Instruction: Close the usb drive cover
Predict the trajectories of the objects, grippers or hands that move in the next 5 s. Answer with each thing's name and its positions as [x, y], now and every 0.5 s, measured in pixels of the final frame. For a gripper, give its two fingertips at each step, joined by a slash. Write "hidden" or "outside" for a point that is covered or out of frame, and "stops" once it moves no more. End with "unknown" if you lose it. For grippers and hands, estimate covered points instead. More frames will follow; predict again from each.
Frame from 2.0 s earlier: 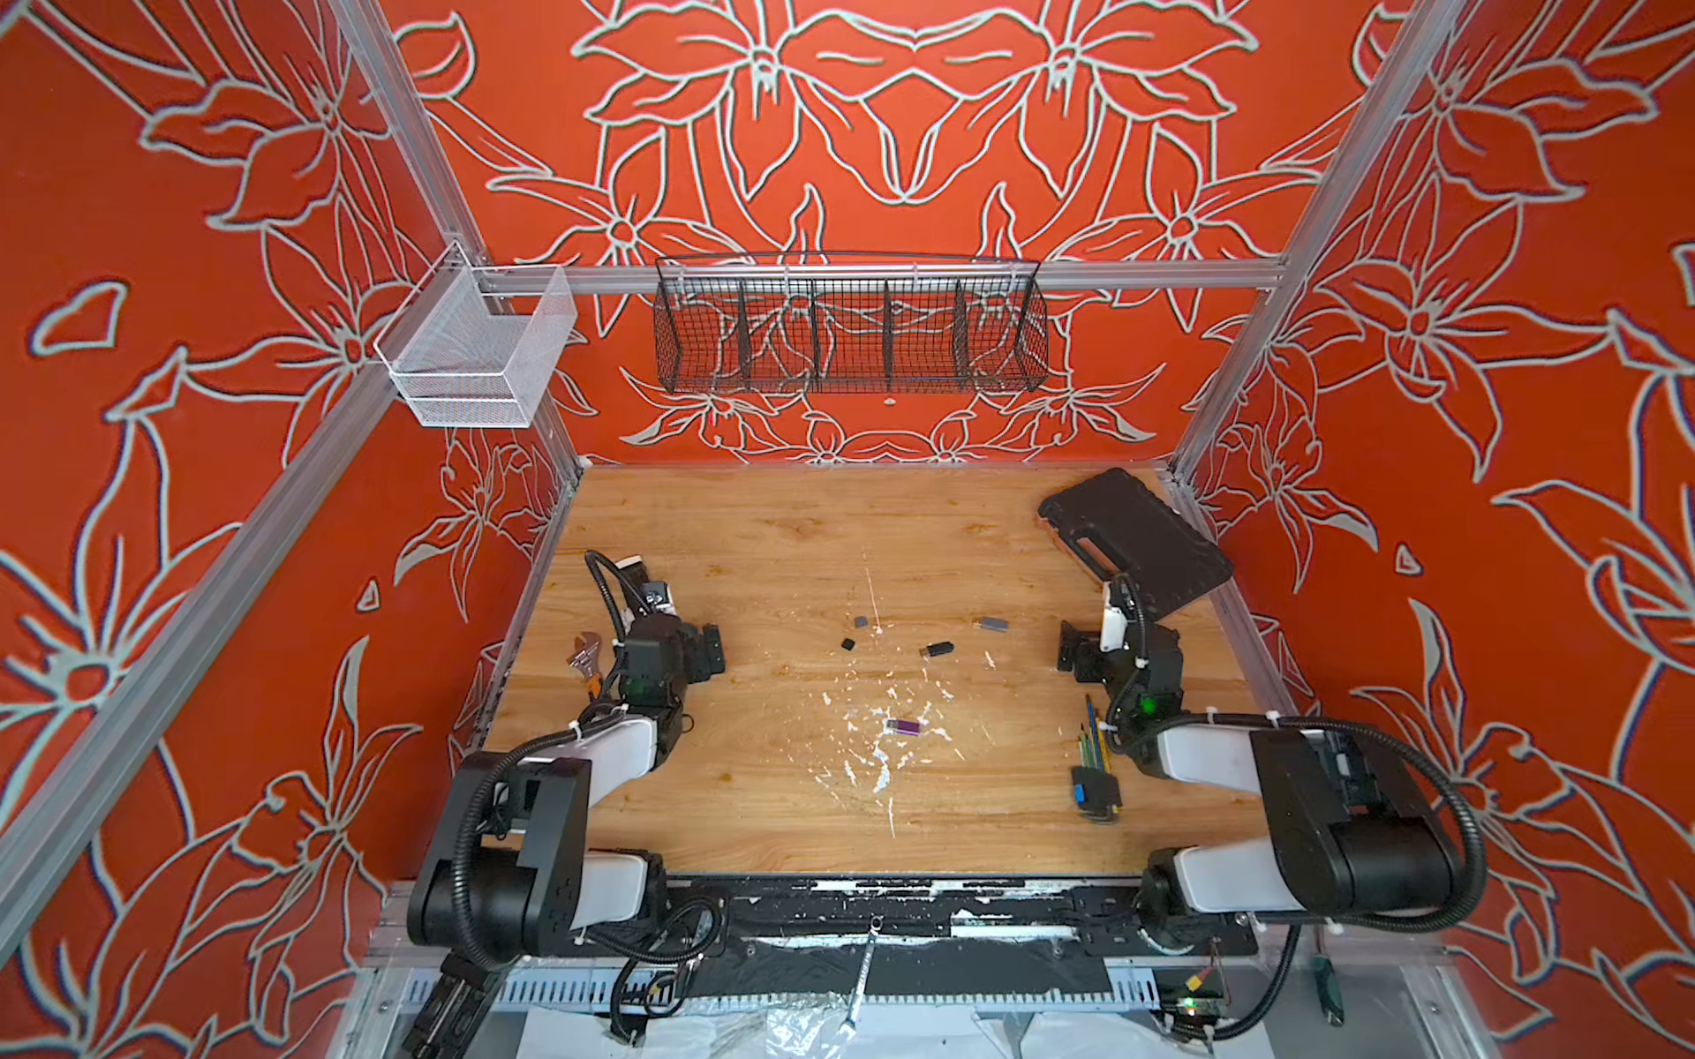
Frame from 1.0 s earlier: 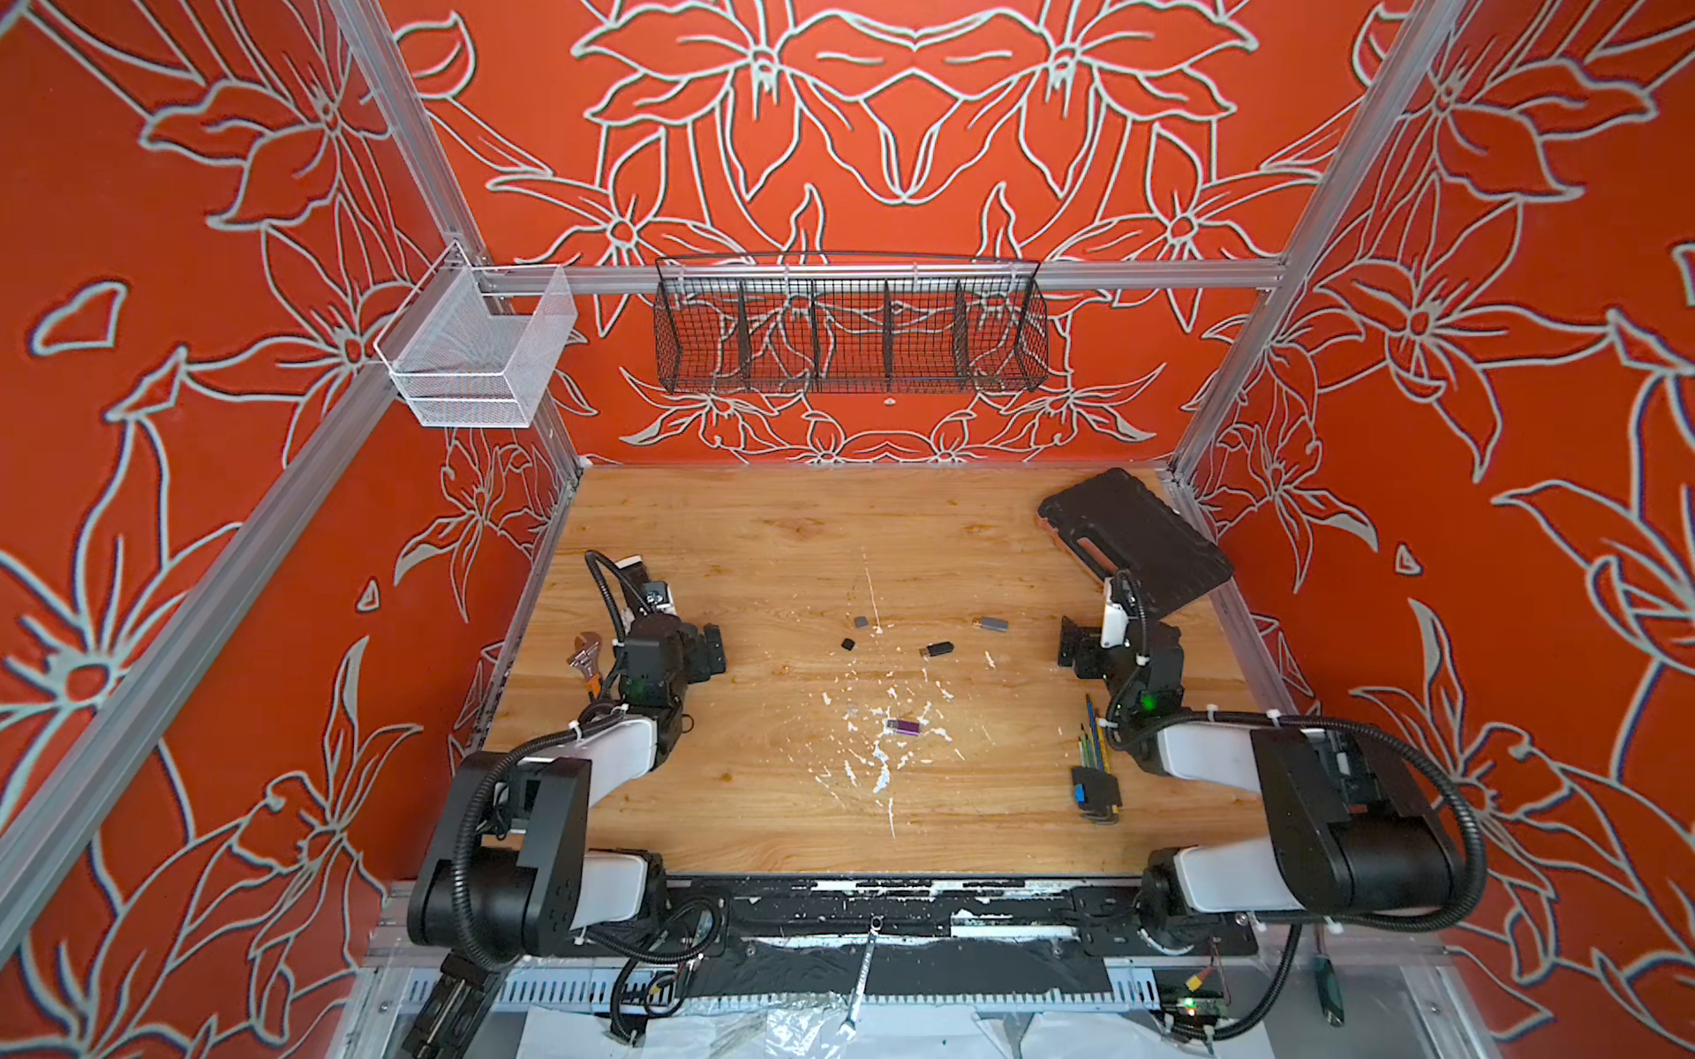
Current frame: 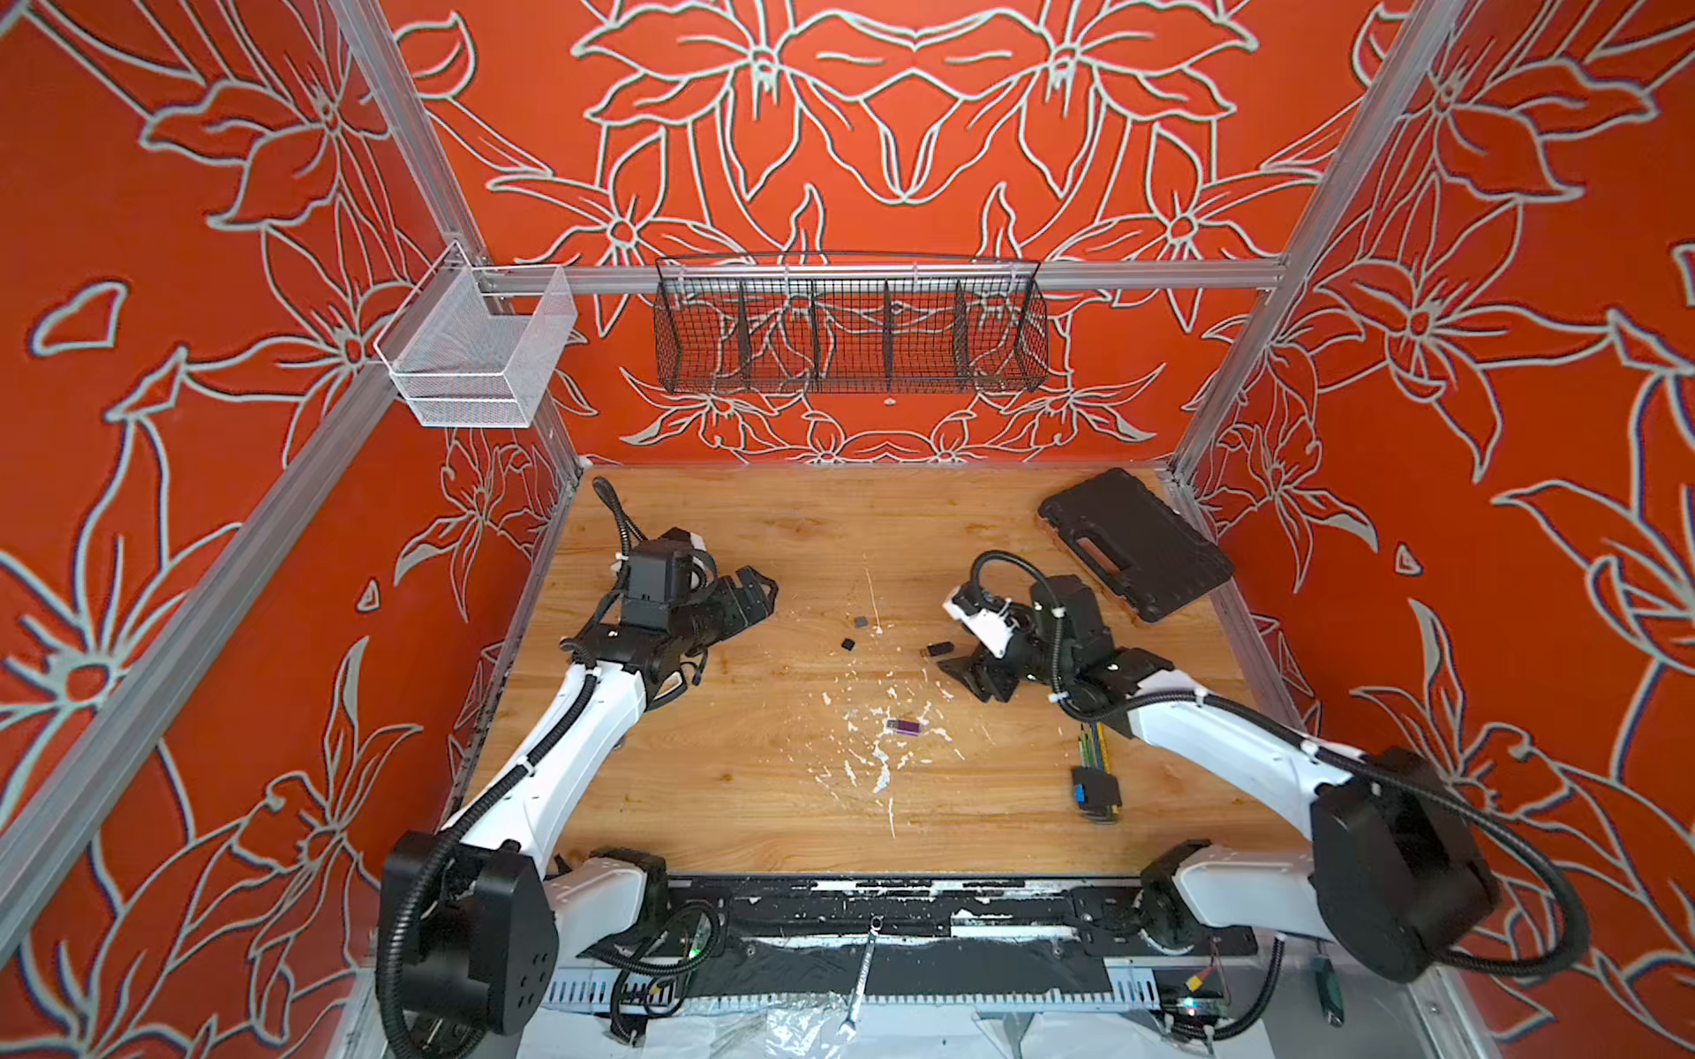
left gripper: [773, 606]/[763, 577] [760, 611]/[746, 582] [747, 616]/[730, 587] [739, 620]/[720, 590] [739, 620]/[720, 590] [735, 619]/[716, 590] [724, 617]/[704, 588] [722, 618]/[700, 588] [725, 619]/[702, 588] [735, 633]/[712, 603] [735, 692]/[755, 655]
right gripper: [975, 696]/[940, 662] [930, 707]/[907, 681] [885, 719]/[873, 701] [858, 725]/[853, 712] [860, 725]/[853, 712] [859, 729]/[846, 714] [847, 738]/[828, 718] [841, 740]/[820, 720] [840, 739]/[819, 720] [840, 741]/[818, 720] [854, 735]/[829, 712]

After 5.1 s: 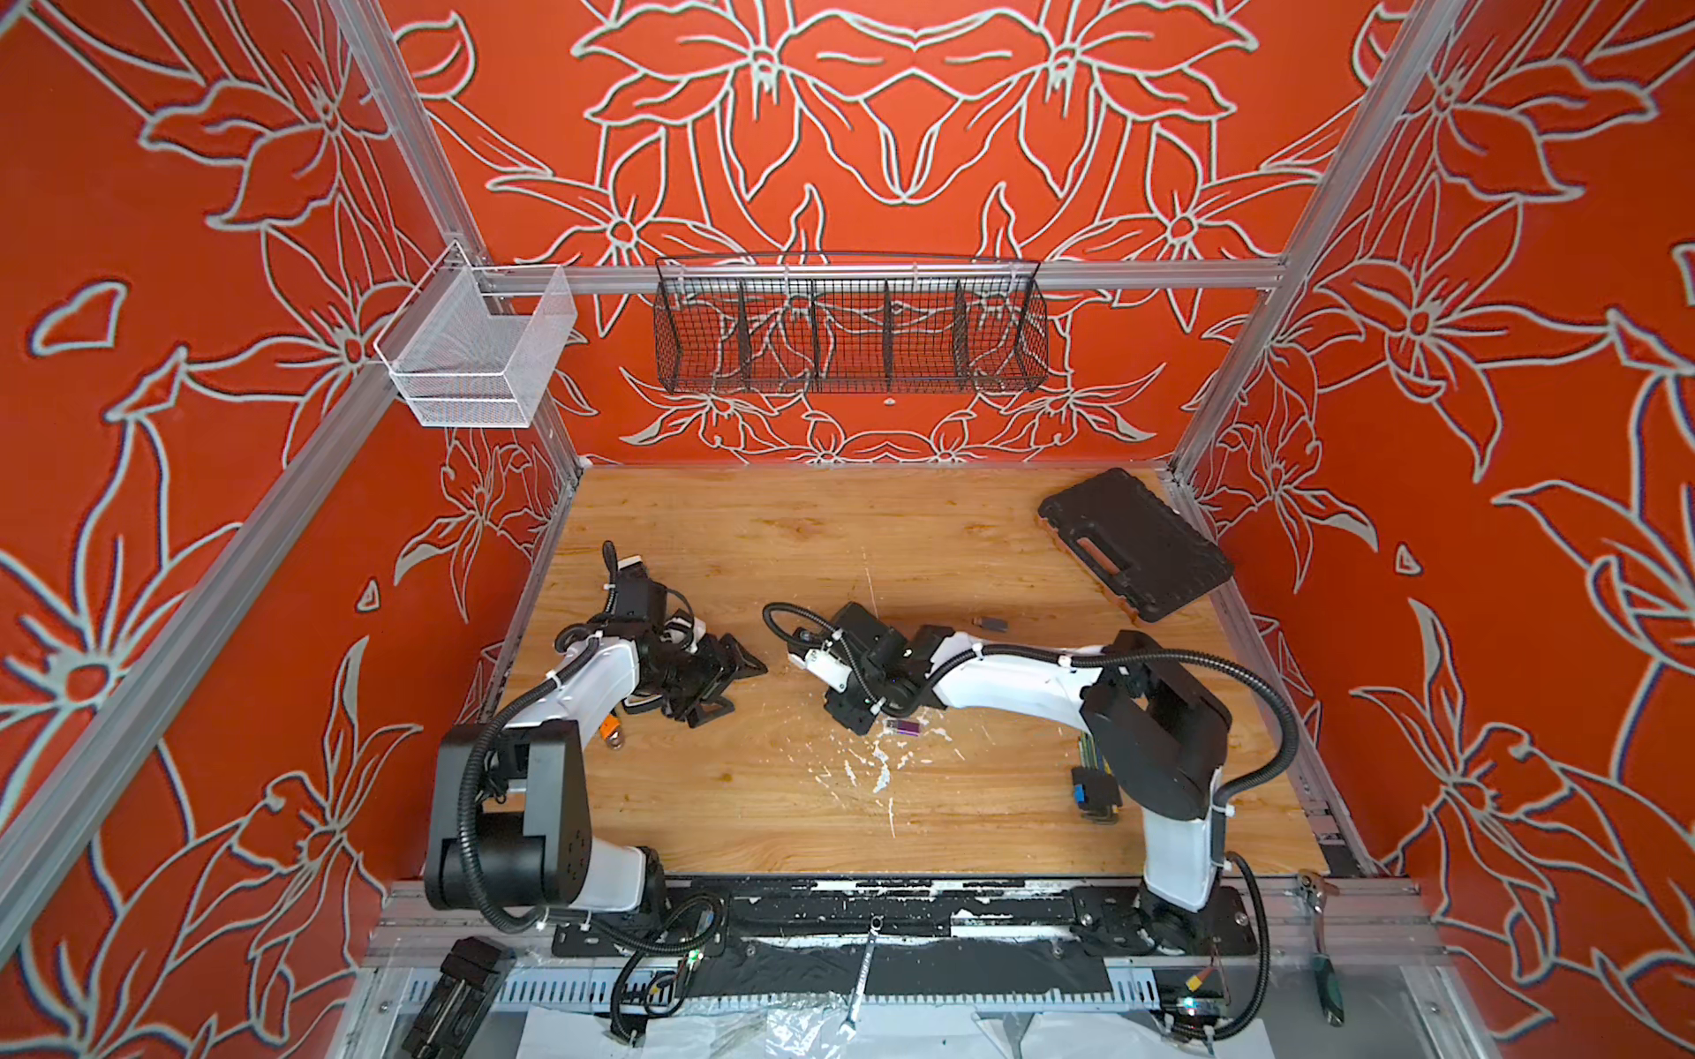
left gripper: [734, 707]/[765, 667] [764, 701]/[788, 670] [793, 694]/[810, 670] [807, 690]/[821, 670] [806, 681]/[820, 662] [786, 651]/[805, 633] stops
right gripper: [858, 733]/[832, 710] [850, 719]/[829, 701] [839, 707]/[823, 694] [834, 697]/[821, 688] [842, 684]/[828, 676] [878, 656]/[861, 644] [903, 654]/[882, 638] [903, 657]/[882, 638] [903, 659]/[880, 638] [896, 650]/[875, 633] [887, 638]/[869, 627]

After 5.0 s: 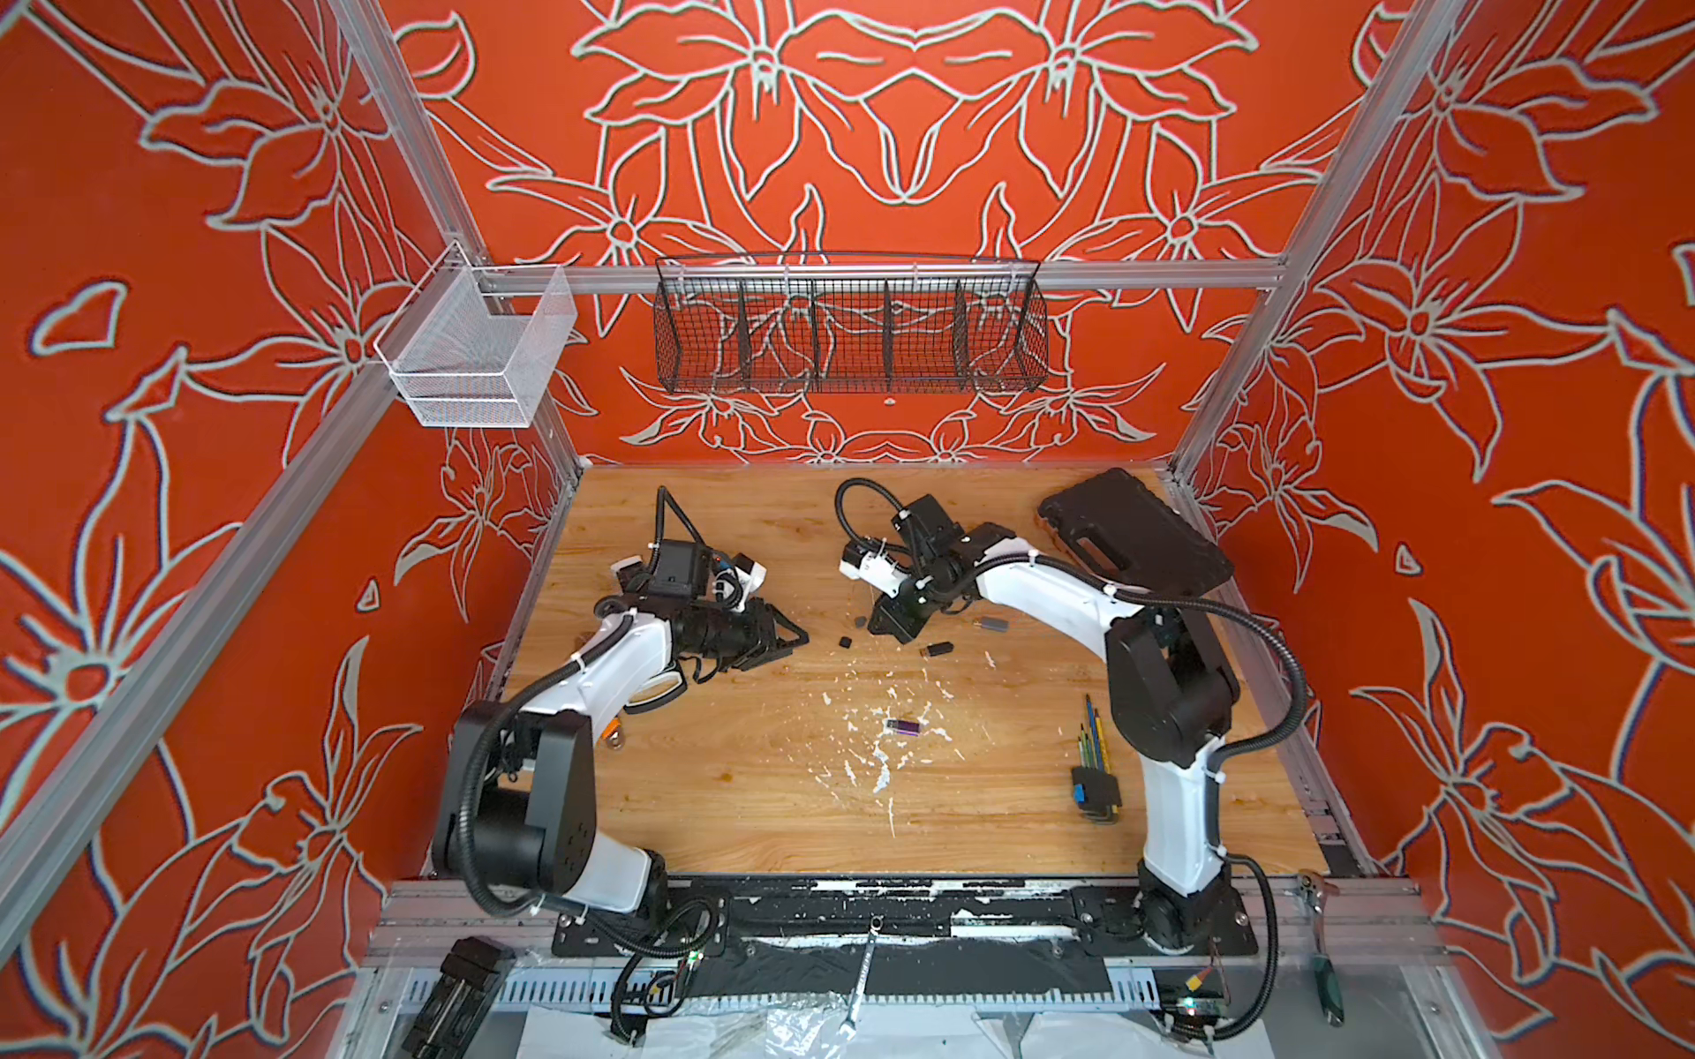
small clear USB cap: [893, 686] [893, 686] [893, 686] [893, 686] [893, 686] [893, 686] [893, 683] [893, 680] [893, 680] [863, 610] [835, 587]
left gripper: [792, 651]/[808, 638] [813, 621]/[817, 612] [813, 617]/[814, 609] [792, 622]/[795, 614] [787, 627]/[789, 620] [787, 627]/[789, 620] [788, 629]/[791, 621] [790, 630]/[793, 622] [792, 630]/[794, 622] [812, 621]/[815, 615] [825, 610]/[825, 603]
right gripper: [887, 638]/[869, 627] [855, 615]/[848, 604] [862, 616]/[856, 606] [905, 670]/[891, 659] [903, 686]/[887, 672] [903, 686]/[887, 672] [900, 683]/[887, 672] [898, 680]/[887, 672] [898, 680]/[887, 672] [864, 612]/[860, 604] [837, 590]/[835, 584]

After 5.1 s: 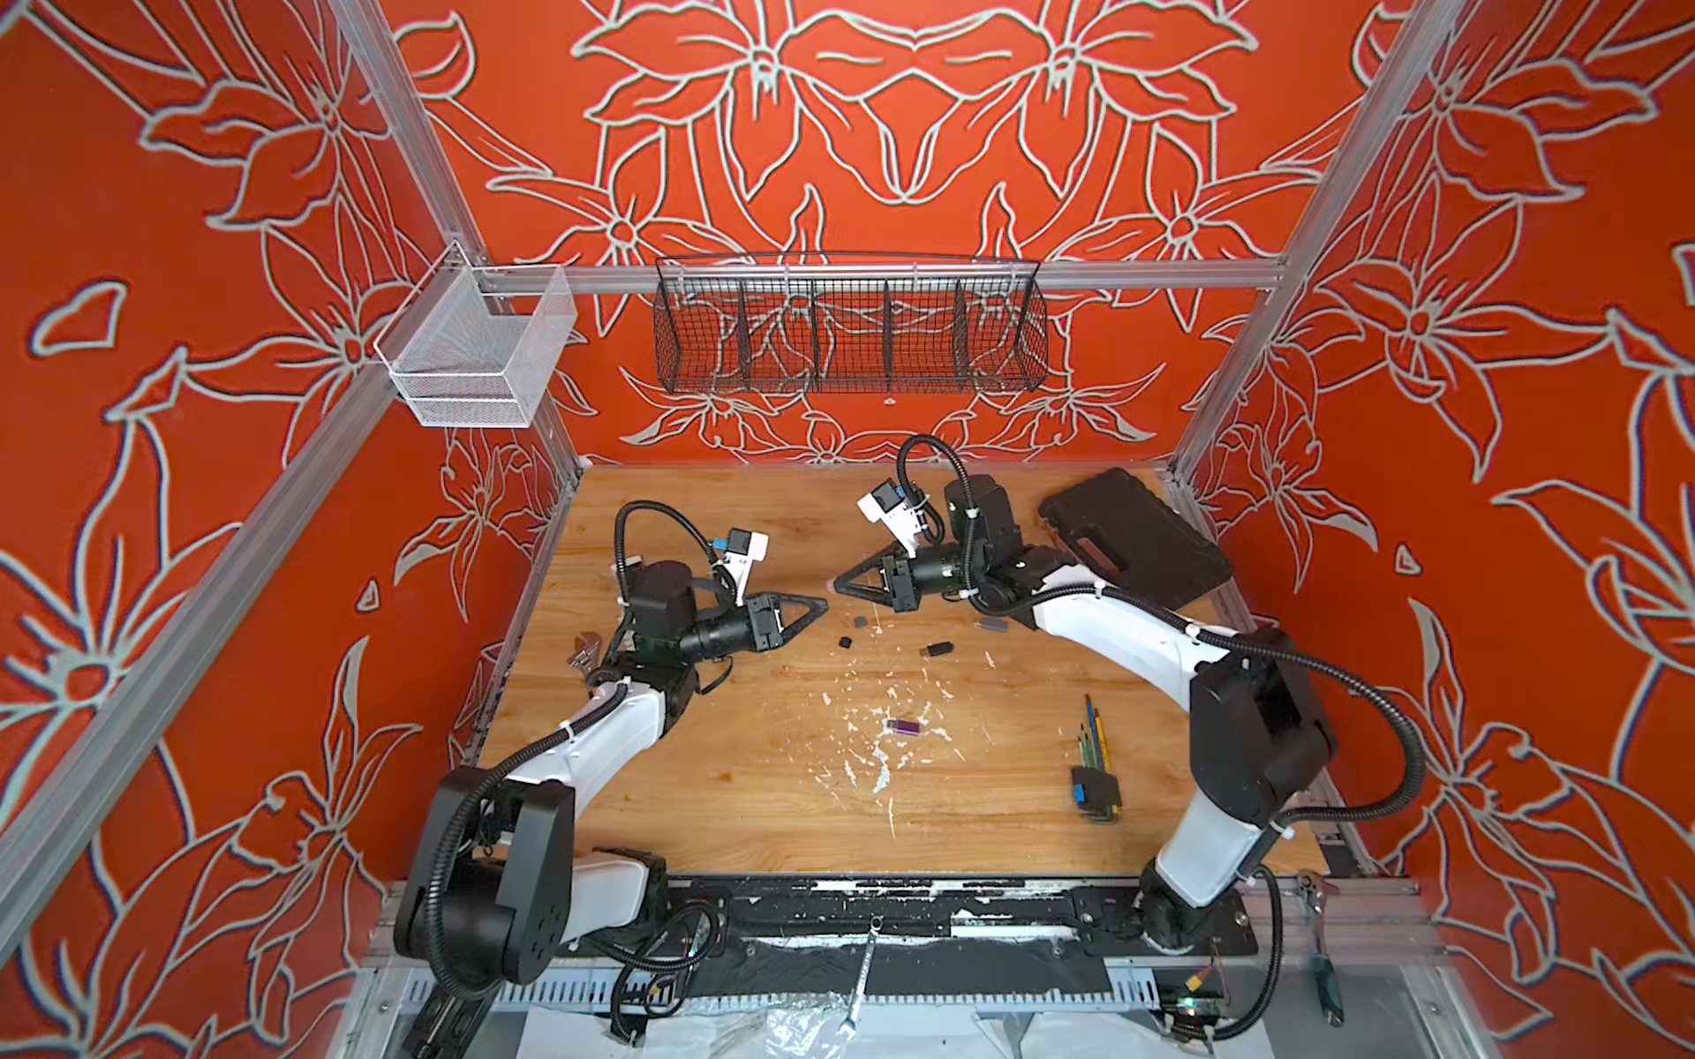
purple USB drive: [903, 725] [903, 725] [903, 725] [903, 725] [903, 725] [903, 725] [903, 725] [903, 725] [903, 725] [900, 708] [895, 678]
small clear USB cap: [832, 585] [827, 579] [828, 572] [826, 569] [827, 577] [829, 600] [816, 609] [798, 609] [797, 609] [803, 615] [830, 632]
left gripper: [826, 609]/[826, 601] [824, 588]/[824, 580] [828, 577]/[828, 569] [829, 573]/[829, 567] [829, 579]/[829, 573] [827, 603]/[827, 595] [814, 612]/[814, 605] [798, 612]/[798, 606] [797, 612]/[797, 606] [801, 617]/[801, 612] [828, 635]/[828, 630]
right gripper: [834, 588]/[832, 582] [830, 581]/[830, 574] [830, 575]/[830, 568] [829, 572]/[829, 563] [846, 573]/[848, 558] [897, 629]/[902, 604] [909, 694]/[911, 669] [903, 733]/[901, 712] [903, 732]/[900, 719] [900, 714]/[898, 703] [896, 683]/[894, 673]

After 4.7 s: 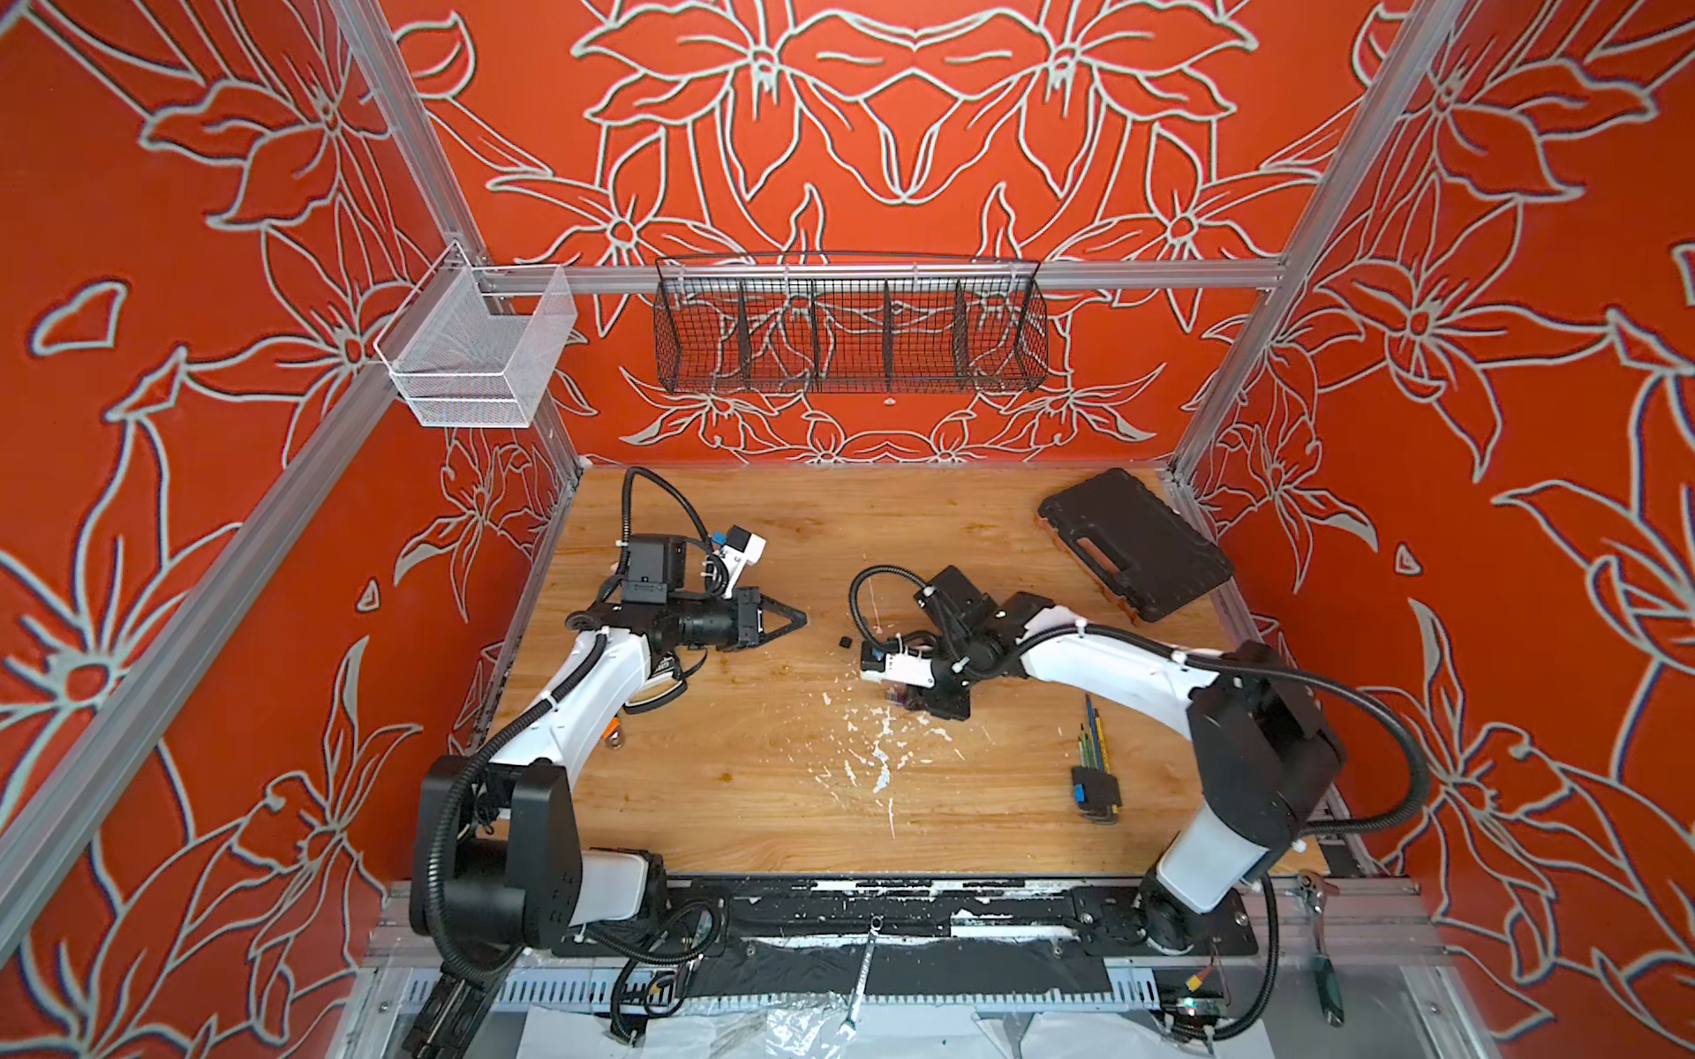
purple USB drive: [898, 694] [893, 665] [887, 661] [883, 659] [882, 659] [882, 659] [885, 659] [887, 659] [892, 665] [907, 683] [932, 717]
small clear USB cap: [808, 620] [850, 643] [861, 651] [866, 654] [866, 654] [869, 654] [872, 656] [874, 657] [874, 657] hidden [919, 717]
left gripper: [805, 622]/[805, 617] [847, 646]/[847, 641] [859, 654]/[859, 648] [863, 657]/[863, 651] [864, 657]/[864, 651] [867, 657]/[867, 651] [871, 658]/[871, 653] [874, 660]/[874, 654] [874, 659]/[877, 649] [864, 648]/[872, 632] [820, 623]/[828, 607]
right gripper: [898, 699]/[895, 688] [895, 670]/[893, 659] [889, 666]/[889, 655] [886, 665]/[886, 654] [885, 665]/[885, 654] [885, 665]/[885, 654] [888, 665]/[888, 654] [890, 665]/[890, 654] [894, 670]/[894, 659] [909, 689]/[909, 678] [935, 725]/[932, 712]

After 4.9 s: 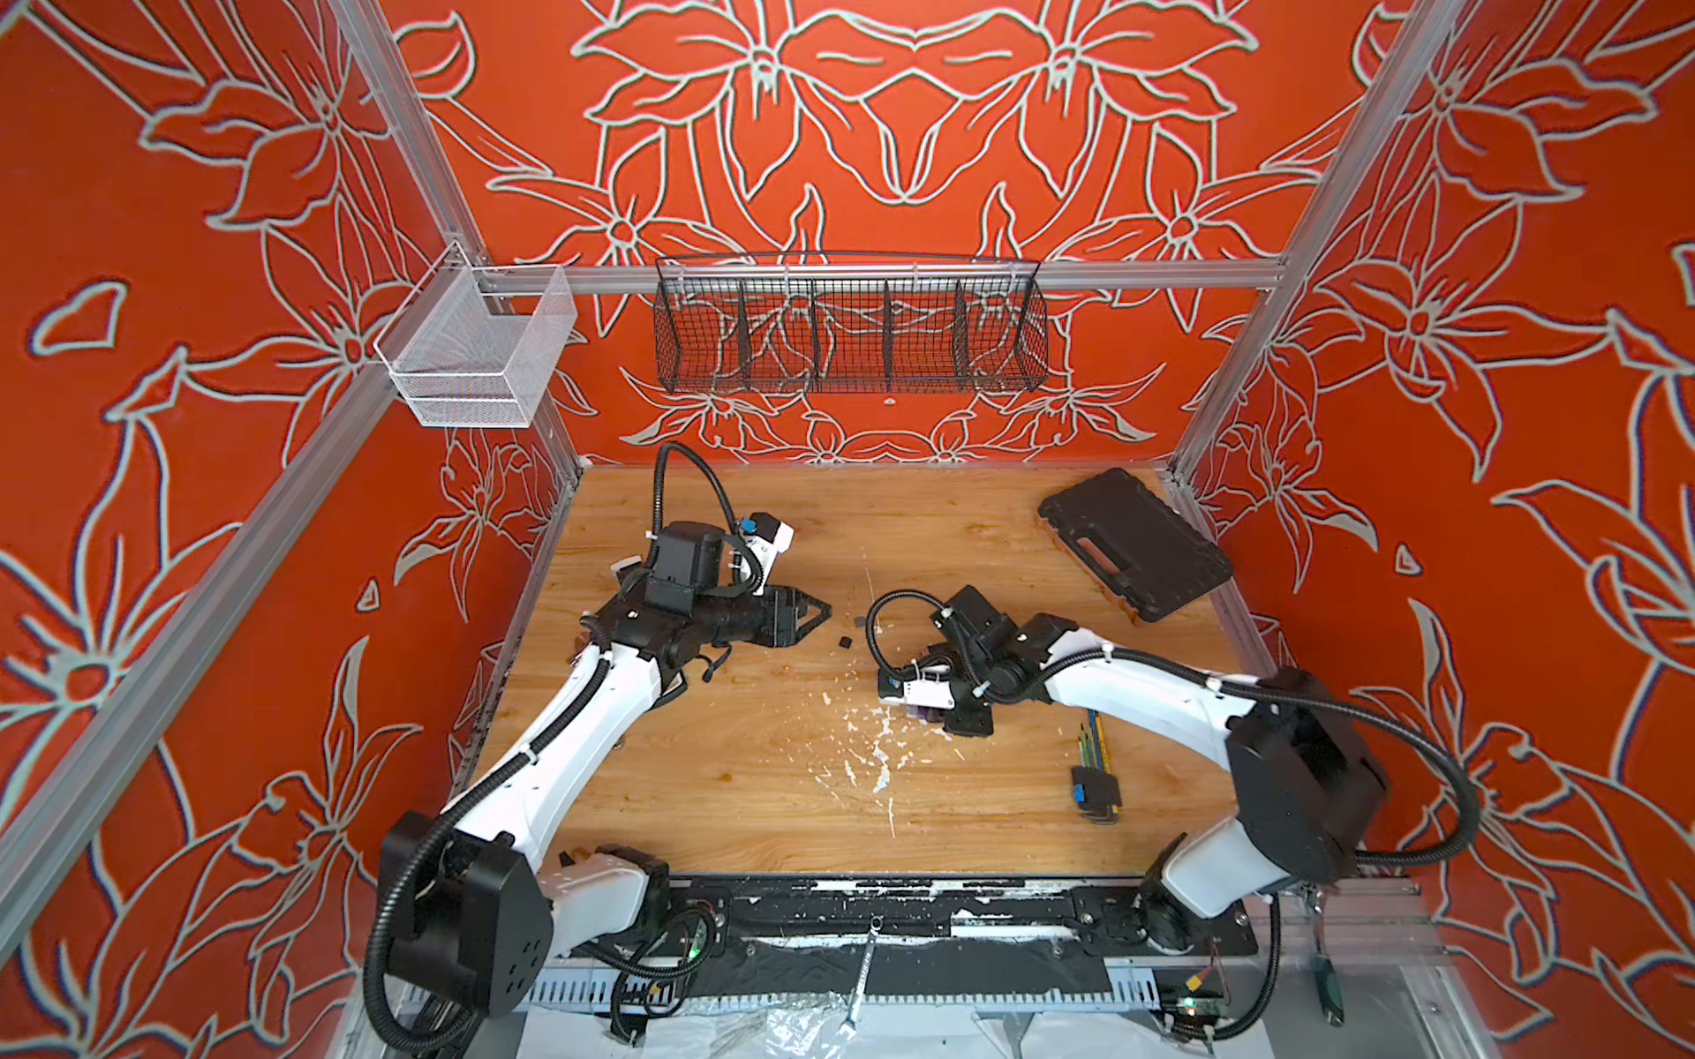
left gripper: [824, 622]/[832, 606] [808, 627]/[816, 612] [790, 624]/[797, 608] [772, 620]/[778, 605] [759, 619]/[764, 606] [756, 625]/[761, 612] [753, 626]/[759, 613] [755, 627]/[760, 614] [755, 634]/[760, 621] stops
right gripper: [935, 723]/[932, 710] [935, 733]/[932, 720] [911, 675]/[897, 660] [881, 640]/[858, 629] [856, 651]/[826, 649] [856, 653]/[822, 646] [851, 653]/[817, 643] [850, 654]/[816, 643] [856, 672]/[827, 659] [861, 689]/[838, 674] [861, 699]/[842, 686]

